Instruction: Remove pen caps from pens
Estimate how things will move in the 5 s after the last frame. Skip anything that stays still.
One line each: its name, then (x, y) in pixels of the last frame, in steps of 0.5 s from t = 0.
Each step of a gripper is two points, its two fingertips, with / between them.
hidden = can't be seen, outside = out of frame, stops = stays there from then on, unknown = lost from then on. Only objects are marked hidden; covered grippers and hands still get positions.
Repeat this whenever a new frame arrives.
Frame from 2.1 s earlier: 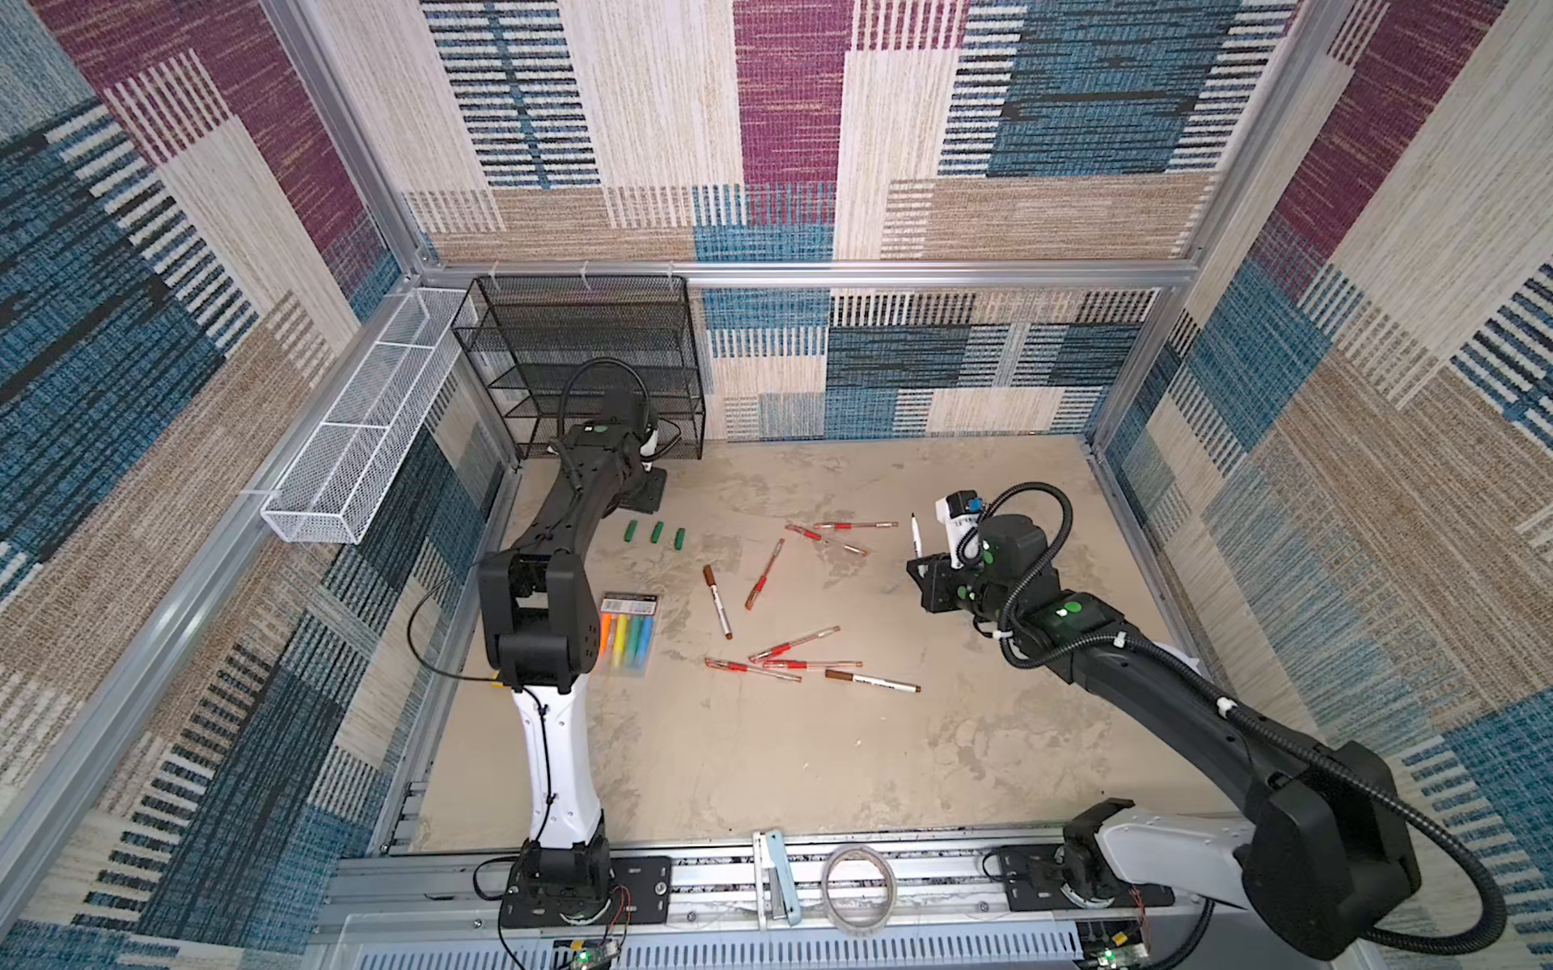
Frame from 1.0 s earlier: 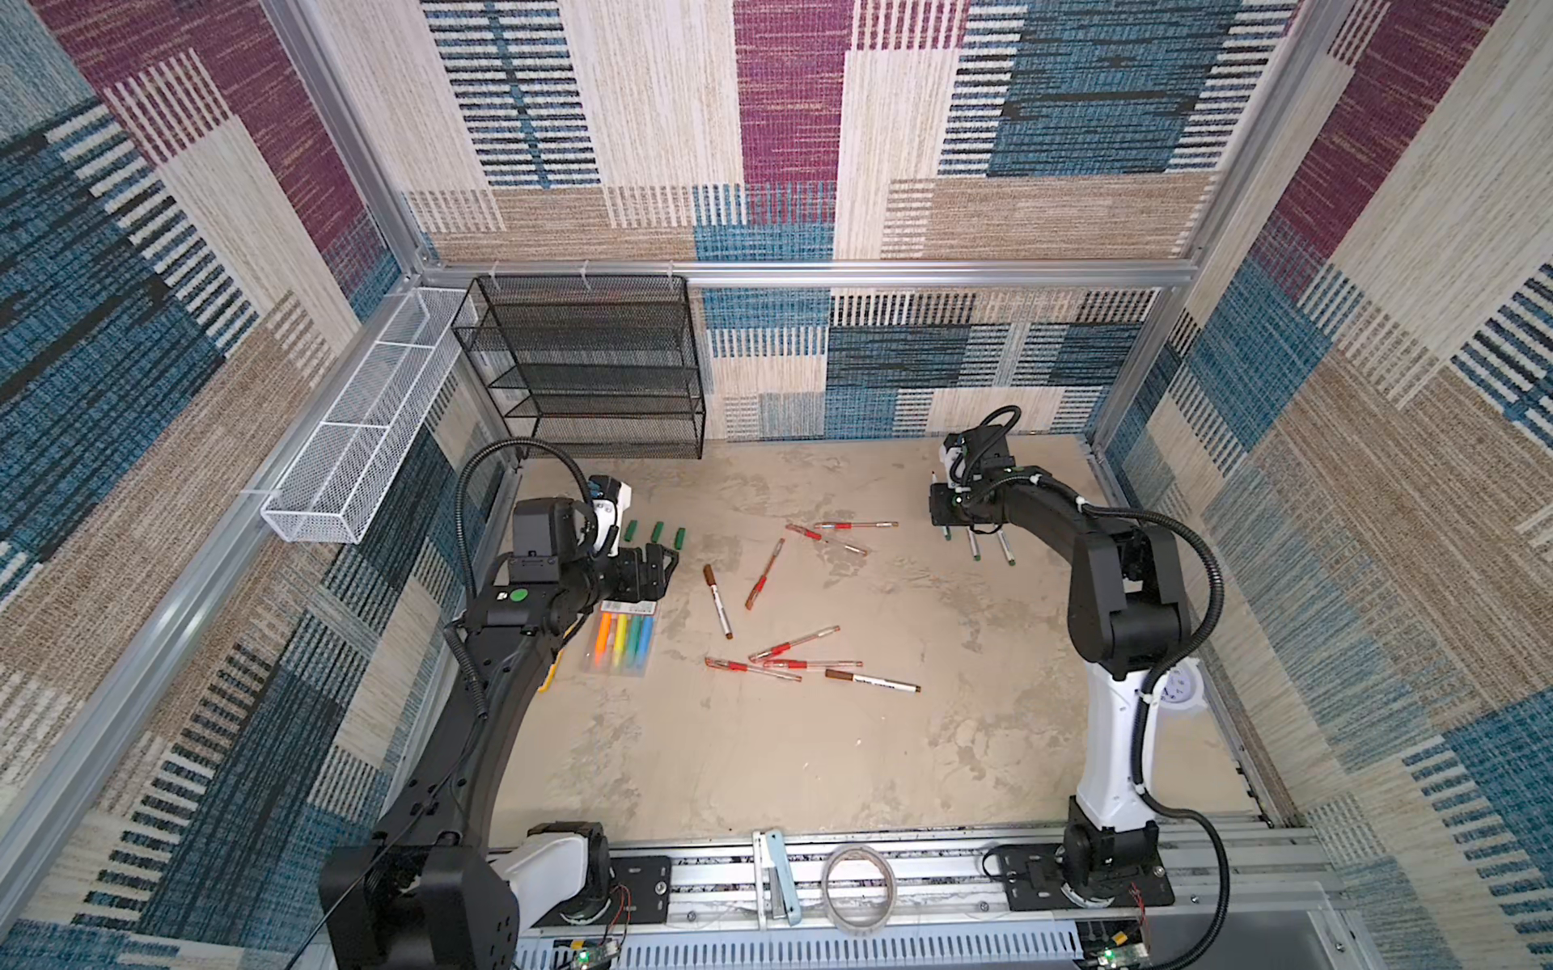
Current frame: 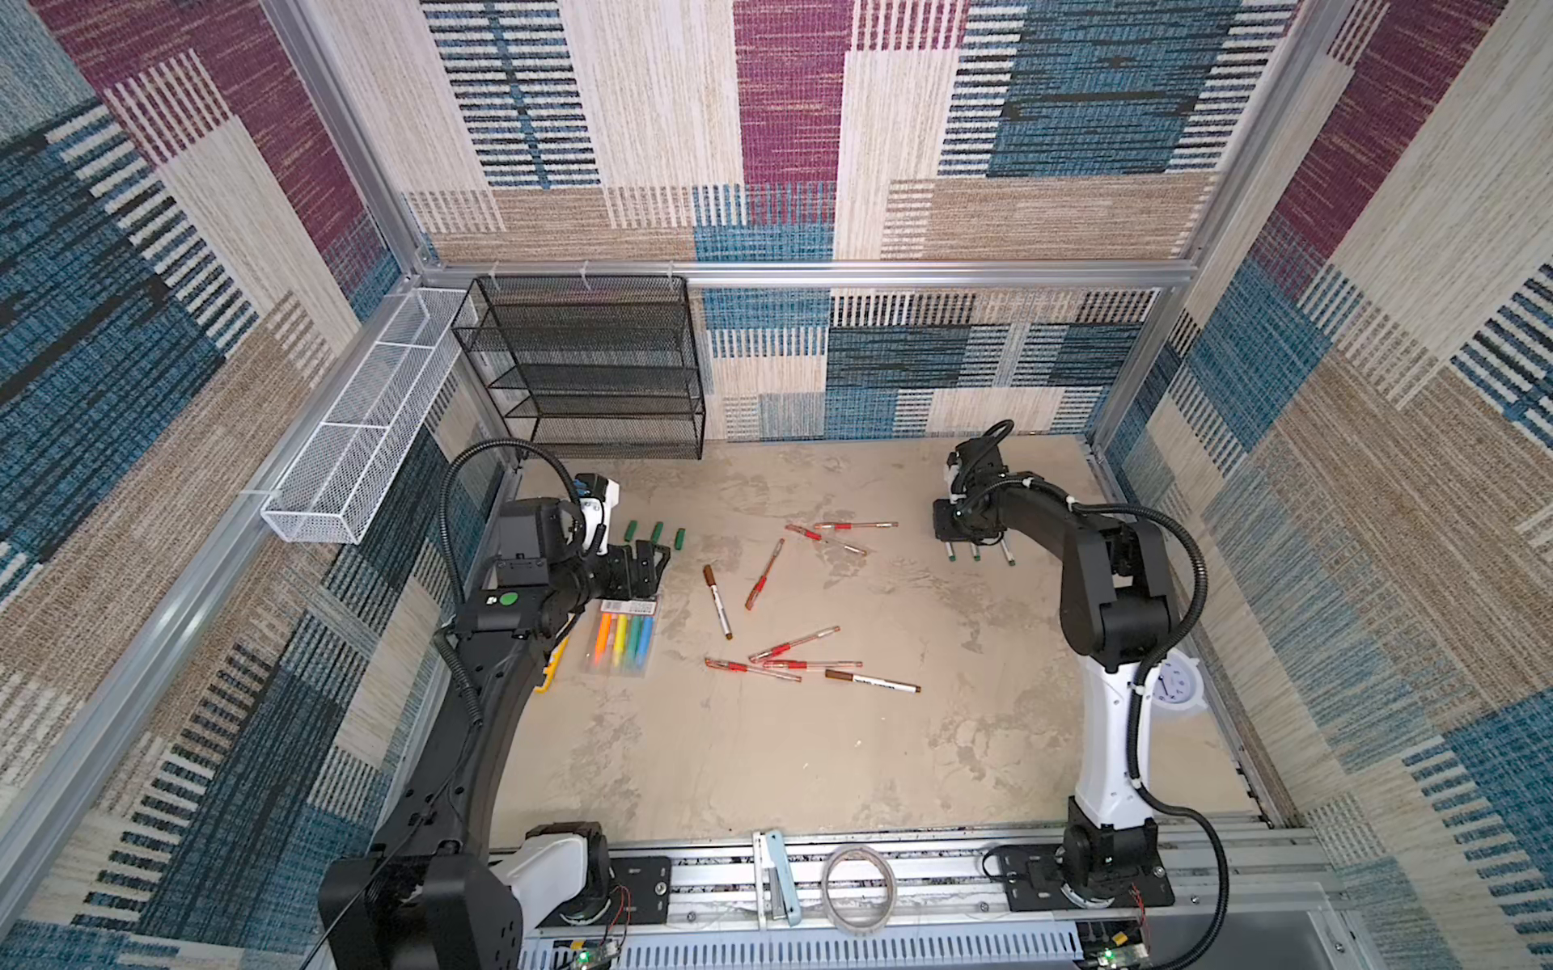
white marker with brown tip: (874, 681) (874, 681) (874, 681) (874, 683) (870, 690) (862, 694) (819, 668) (745, 625) (721, 613) (718, 611) (732, 627)
brown marker cap: (840, 674) (840, 674) (840, 674) (840, 674) (839, 673) (835, 667) (796, 638) (729, 588) (708, 571) (706, 570) (693, 549)
robot's left gripper: (615, 550)/(667, 552) (613, 550)/(666, 552) (612, 550)/(665, 551) (611, 550)/(663, 550) (609, 552)/(661, 551) (610, 550)/(662, 549) (640, 548)/(683, 546) (701, 557)/(721, 555) (712, 559)/(715, 559) (708, 557)/(711, 556) (697, 547)/(701, 546)
robot's right gripper: (942, 529)/(952, 529) (936, 537)/(956, 537) (884, 633)/(910, 621) (871, 695)/(895, 681) (867, 699)/(878, 690) (863, 705)/(868, 701) (815, 659)/(819, 656) (728, 606)/(732, 604) (716, 606)/(719, 604) (709, 614)/(716, 609) (718, 628)/(721, 625)

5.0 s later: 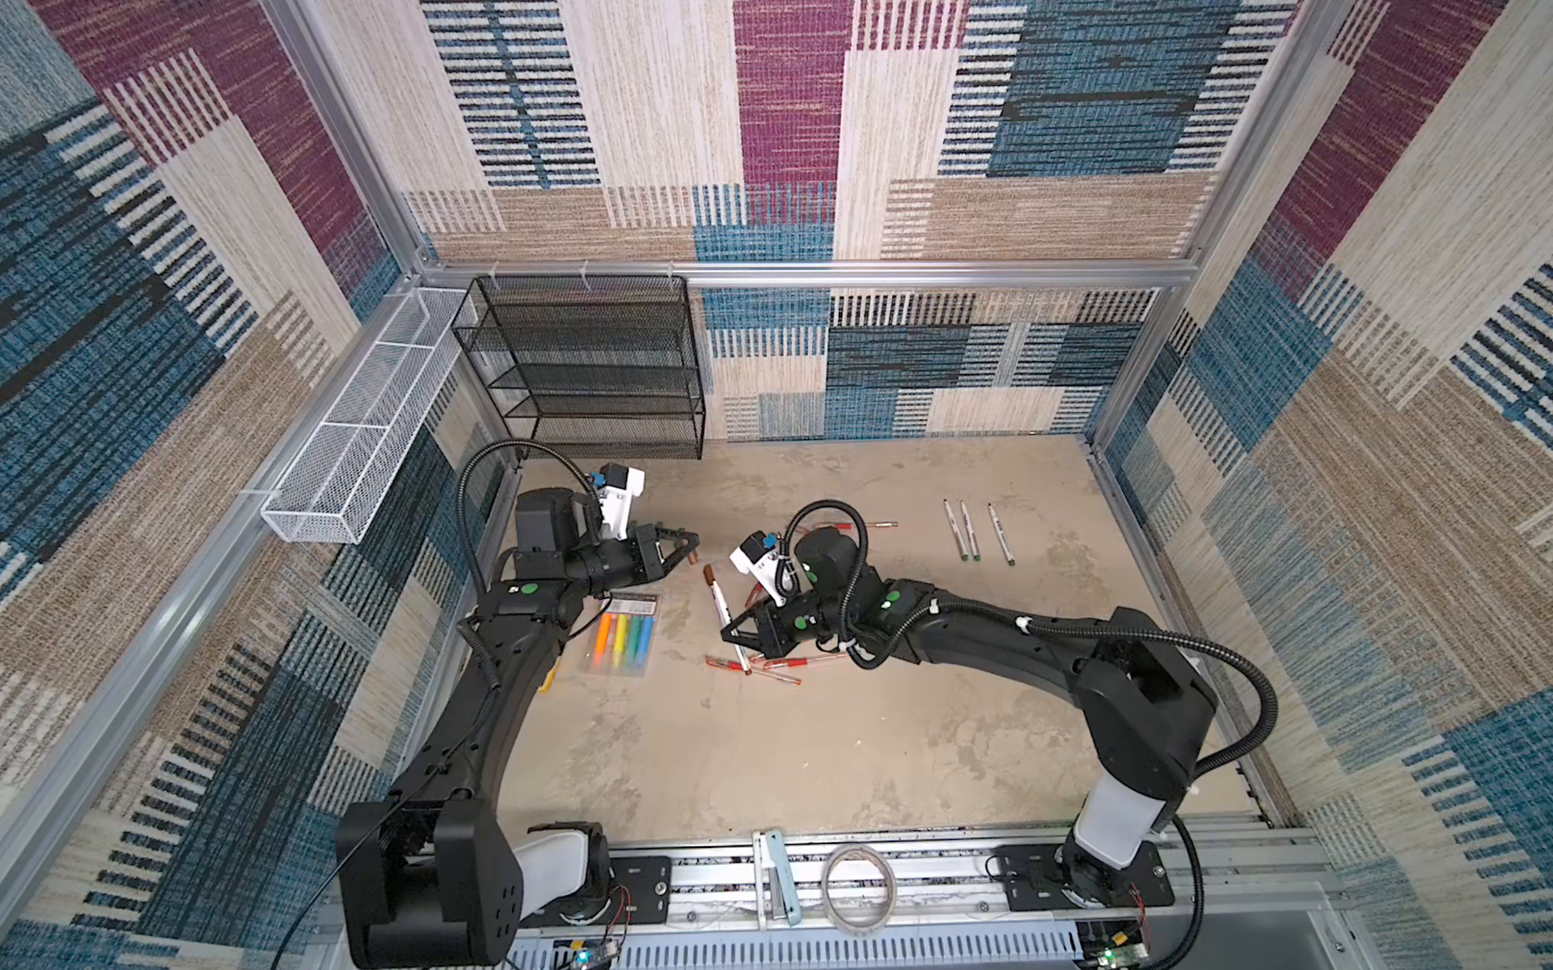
white marker with brown tip: (733, 628) (781, 632) (848, 619) (864, 623) (870, 618) (878, 606) (903, 553) (923, 529) (933, 521) stops
robot's left gripper: (694, 541)/(698, 540) (697, 512)/(702, 511) (708, 528)/(714, 528) (708, 539)/(714, 539) (701, 536)/(712, 538) (693, 510)/(713, 512) (671, 533)/(715, 538) (639, 551)/(693, 563) (613, 549)/(669, 554) stops
robot's right gripper: (723, 633)/(726, 631) (772, 638)/(775, 636) (839, 624)/(842, 622) (854, 628)/(858, 627) (858, 625)/(862, 624) (870, 610)/(875, 609) (894, 559)/(899, 559) (914, 533)/(918, 532) (924, 521)/(928, 520) (929, 529)/(937, 529) (931, 518)/(947, 517)

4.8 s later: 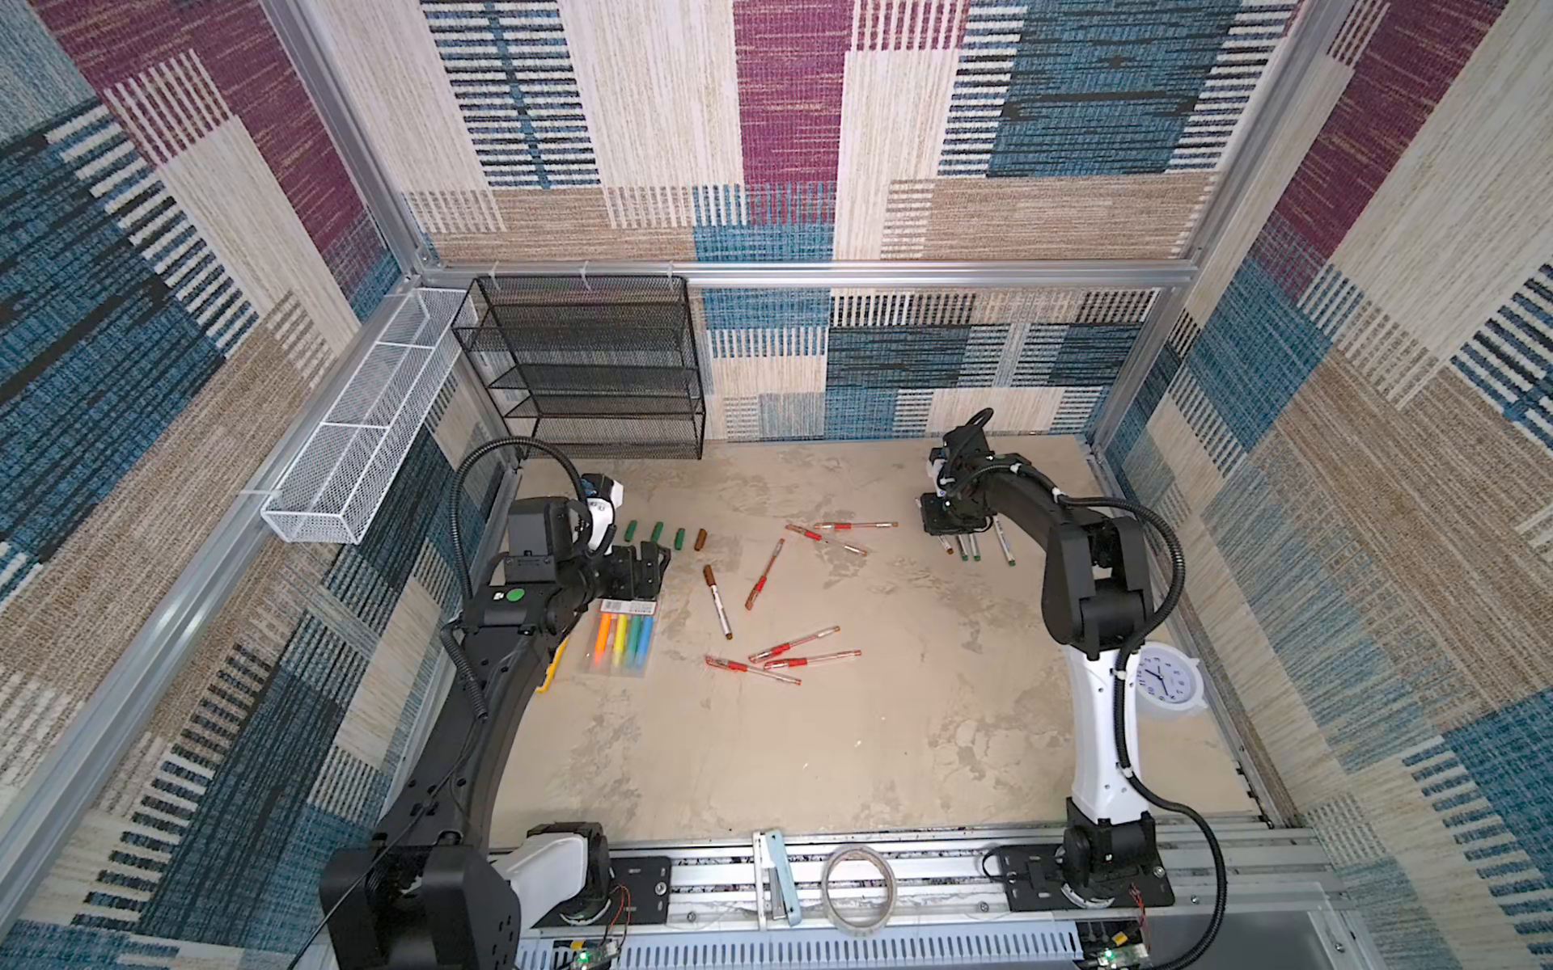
white marker with brown tip: (718, 604) (718, 604) (718, 604) (718, 604) (718, 604) (721, 601) (723, 577) (704, 584) (690, 586) stops
brown marker cap: (708, 575) (708, 575) (708, 575) (708, 575) (708, 575) (706, 575) (708, 548) (684, 553) (674, 551) (668, 549) (662, 544)
robot's left gripper: (610, 550)/(667, 554) (607, 551)/(664, 553) (606, 551)/(664, 553) (604, 551)/(661, 552) (601, 551)/(659, 551) (602, 552)/(659, 550) (618, 550)/(670, 547) (660, 548)/(689, 539) stops
robot's right gripper: (927, 527)/(941, 526) (917, 513)/(935, 512) (810, 560)/(832, 556) (727, 587)/(747, 582) (709, 606)/(728, 600) (720, 609)/(725, 607) (724, 586)/(729, 585) (702, 588)/(706, 587) (684, 586)/(687, 584) (678, 589)/(685, 585) (671, 593)/(674, 592)

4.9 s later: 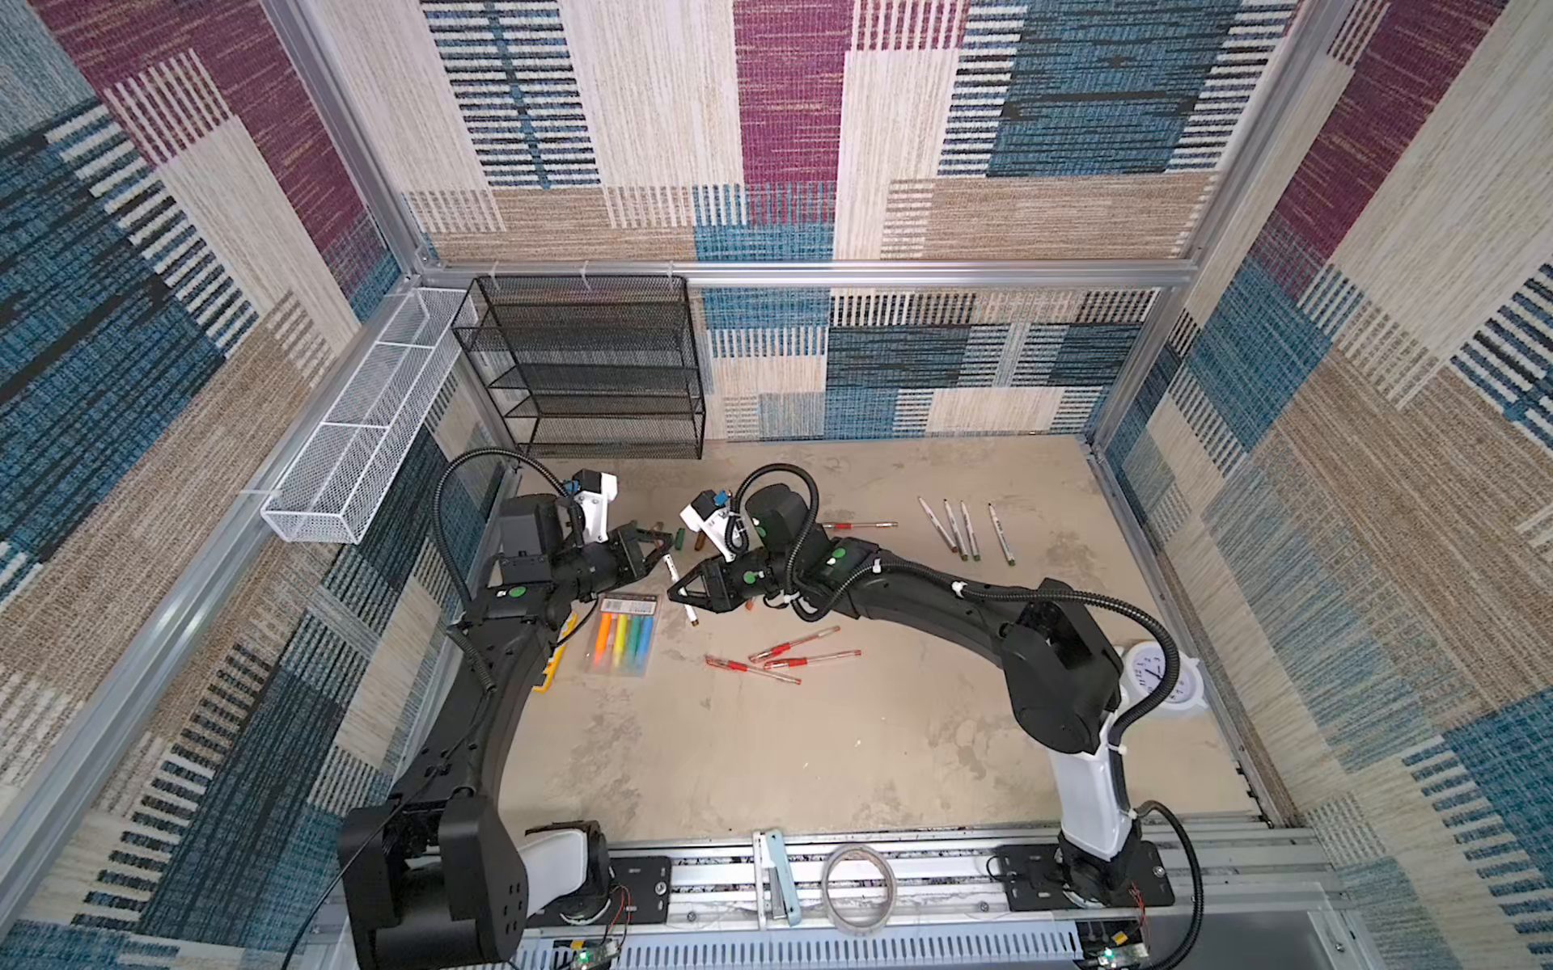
white marker with brown tip: (679, 587) (714, 620) (776, 623) (855, 608) (891, 614) (898, 614) (905, 590) (913, 537) (917, 513) stops
brown marker cap: (663, 546) (659, 536) (682, 525) (713, 517) hidden hidden (713, 543) stops
robot's left gripper: (667, 541)/(671, 539) (666, 539)/(670, 538) (670, 513)/(675, 511) (731, 524)/(736, 524) (726, 536)/(731, 537) (715, 544)/(721, 545) (706, 522)/(724, 525) (684, 543)/(725, 549) (643, 563)/(695, 572) (616, 558)/(670, 564) (611, 559)/(665, 563)
robot's right gripper: (670, 593)/(676, 590) (694, 623)/(696, 622) (764, 640)/(767, 639) (855, 619)/(859, 618) (883, 629)/(888, 629) (888, 628)/(893, 628) (889, 609)/(893, 608) (908, 546)/(913, 546) (916, 509)/(921, 508) (912, 524)/(916, 524) (910, 527)/(921, 526)

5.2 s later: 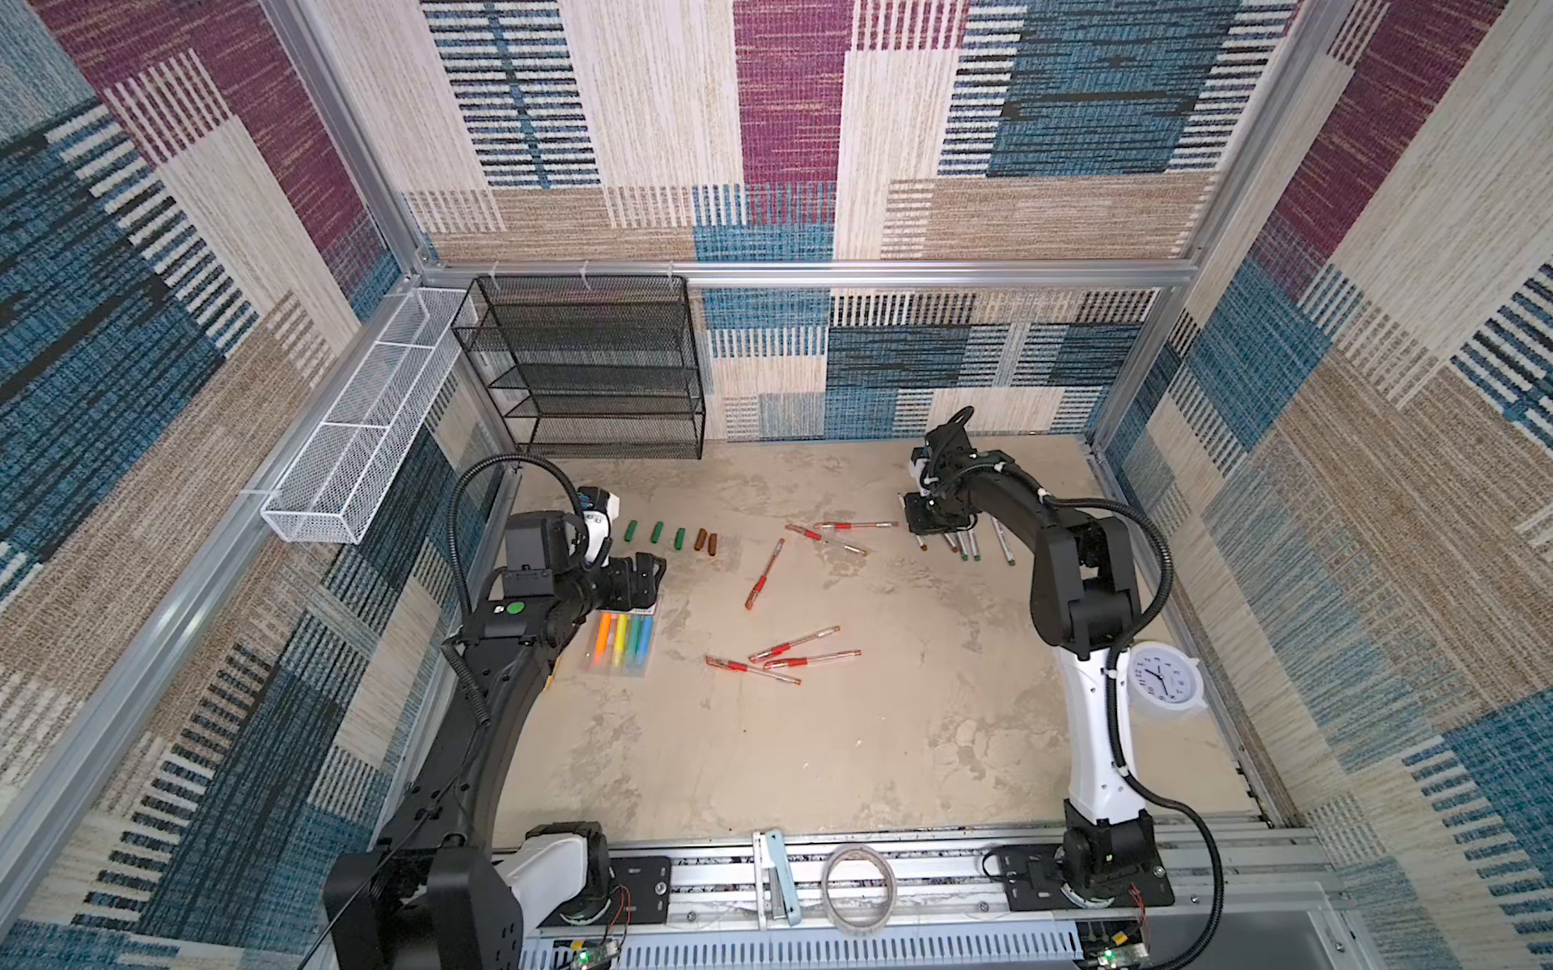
red gel pen: (752, 669) (752, 669) (752, 669) (752, 669) (752, 669) (752, 670) (752, 671) (752, 671) (749, 670) (744, 663) (730, 632)
clear red pen cap: (716, 662) (716, 662) (716, 662) (716, 662) (716, 662) (720, 657) (727, 647) (732, 641) (726, 644) (720, 637) (708, 600)
robot's left gripper: (610, 561)/(664, 564) (607, 560)/(661, 562) (607, 557)/(661, 559) (608, 556)/(662, 557) (608, 556)/(661, 558) (607, 556)/(661, 558) (607, 557)/(661, 558) (607, 558)/(661, 559) (609, 557)/(662, 558) (610, 556)/(663, 558) (660, 559)/(693, 558)
robot's right gripper: (912, 527)/(923, 526) (903, 527)/(920, 525) (847, 597)/(874, 581) (782, 655)/(798, 634) (763, 685)/(776, 666) (772, 689)/(782, 673) (768, 688)/(778, 672) (749, 684)/(763, 671) (753, 690)/(763, 681) (761, 688)/(764, 685) (737, 649)/(740, 647)

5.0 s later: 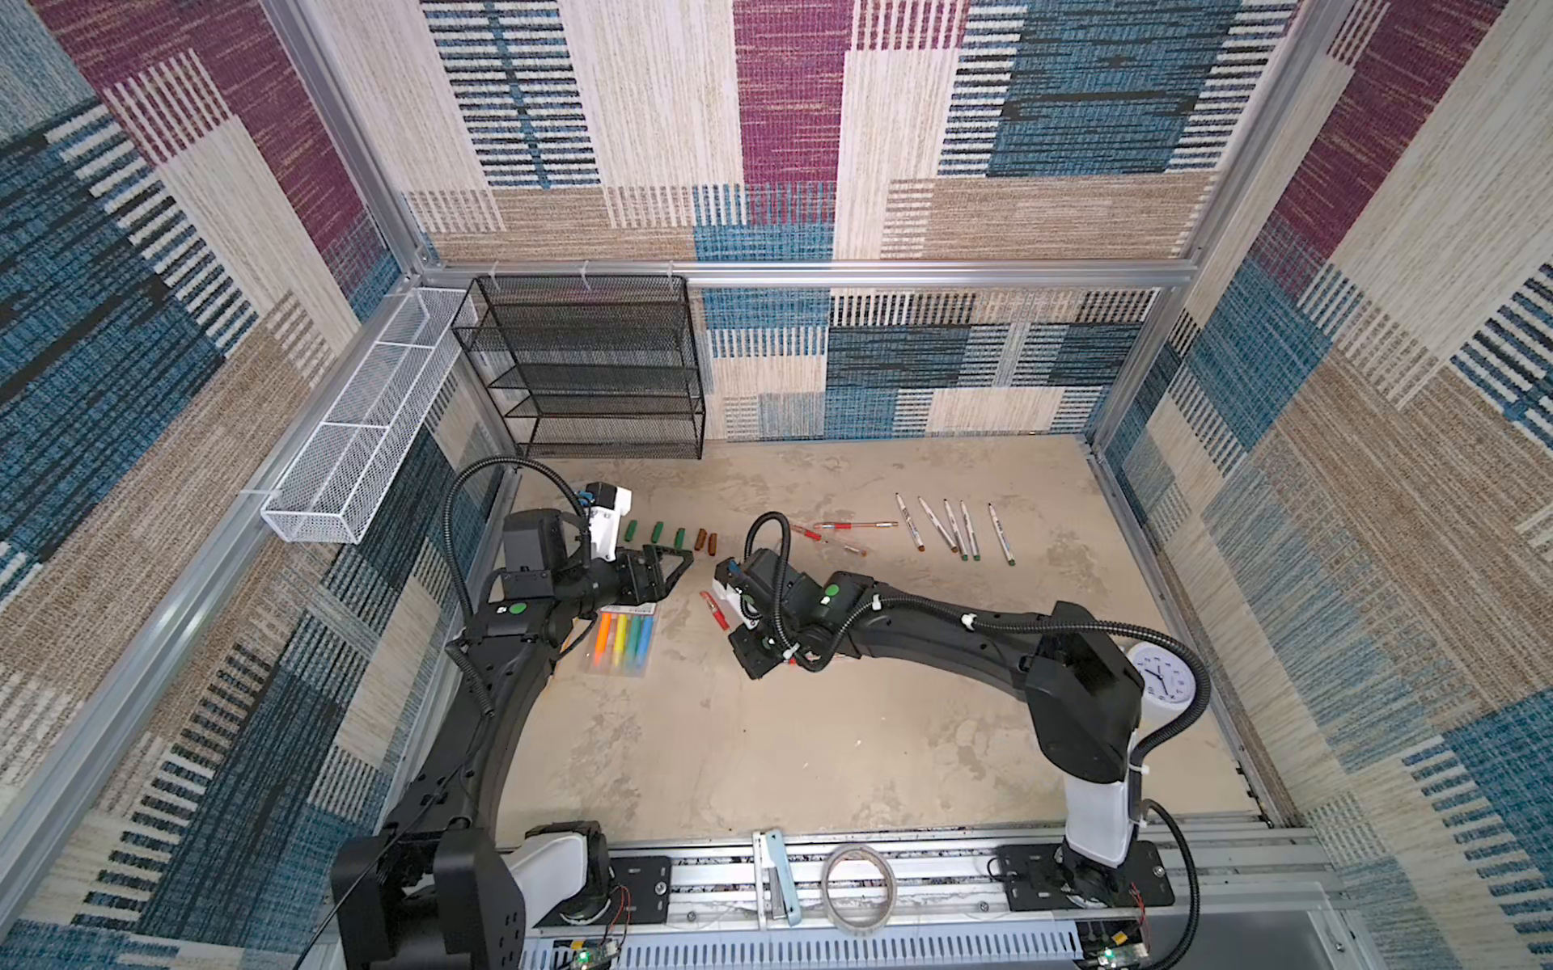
red gel pen: (730, 633) (723, 618) (718, 616) (715, 613) (712, 609) (712, 613) (719, 620) (740, 644) (767, 660) (840, 618) (896, 601)
clear red pen cap: (708, 601) (704, 584) (699, 582) (697, 579) (693, 576) (694, 578) (698, 580) (683, 564) (660, 543) hidden (624, 577)
robot's left gripper: (655, 557)/(691, 556) (685, 569)/(708, 566) (691, 566)/(700, 564) (694, 564)/(698, 563) (693, 563)/(697, 562) (694, 564)/(698, 563) (697, 577)/(700, 576) (694, 572)/(697, 570) (654, 535)/(658, 533) (633, 546)/(638, 545) (624, 562)/(629, 562)
robot's right gripper: (739, 651)/(742, 649) (720, 626)/(724, 624) (715, 624)/(718, 622) (708, 628)/(719, 620) (691, 616)/(703, 608) (699, 614)/(703, 611) (712, 630)/(716, 627) (715, 625)/(719, 623) (762, 661)/(766, 658) (828, 612)/(833, 610) (897, 602)/(902, 601)

